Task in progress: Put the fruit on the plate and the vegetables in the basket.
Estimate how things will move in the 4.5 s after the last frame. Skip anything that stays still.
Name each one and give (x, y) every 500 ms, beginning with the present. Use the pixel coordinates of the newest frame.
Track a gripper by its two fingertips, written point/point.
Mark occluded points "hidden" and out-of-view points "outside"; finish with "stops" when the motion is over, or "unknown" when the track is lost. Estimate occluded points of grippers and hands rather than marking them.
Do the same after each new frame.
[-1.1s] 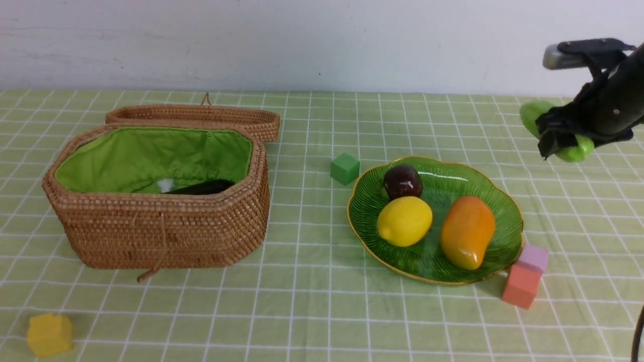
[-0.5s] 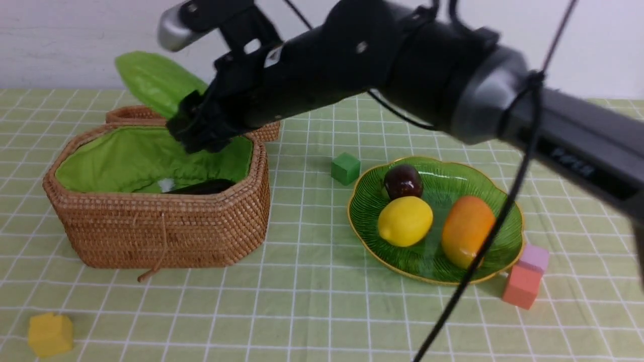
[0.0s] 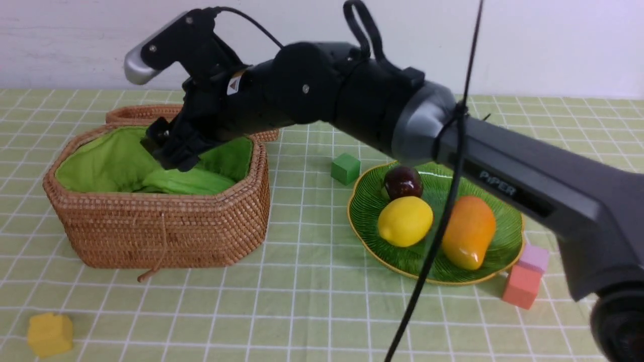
robot's left gripper: outside outside (10, 341)/(10, 341) outside outside outside outside outside (17, 354)/(17, 354) outside
robot's right gripper: (151, 145)/(191, 105) (340, 94)/(340, 93) (520, 279)/(523, 278) (561, 322)/(565, 320) outside outside stops

